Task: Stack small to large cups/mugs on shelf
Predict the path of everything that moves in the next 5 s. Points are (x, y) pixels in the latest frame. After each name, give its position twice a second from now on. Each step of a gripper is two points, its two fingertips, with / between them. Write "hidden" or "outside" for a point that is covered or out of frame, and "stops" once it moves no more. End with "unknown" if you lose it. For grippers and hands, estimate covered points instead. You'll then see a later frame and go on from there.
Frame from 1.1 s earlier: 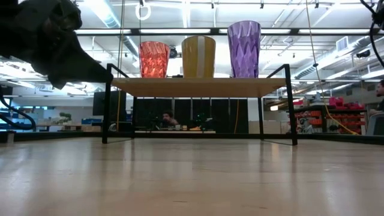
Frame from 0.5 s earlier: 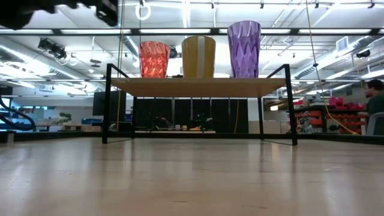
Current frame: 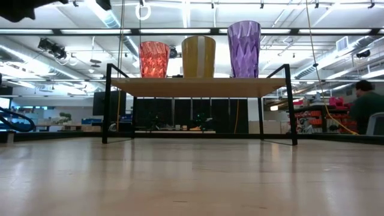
robot's left gripper: outside outside outside outside outside (87, 0)/outside (92, 19)/(91, 18) (93, 39)/(92, 38) (93, 44)/(92, 43) stops
robot's right gripper: outside outside outside outside outside outside outside outside (340, 8)/(336, 11) (340, 24)/(336, 27) (340, 26)/(336, 28)

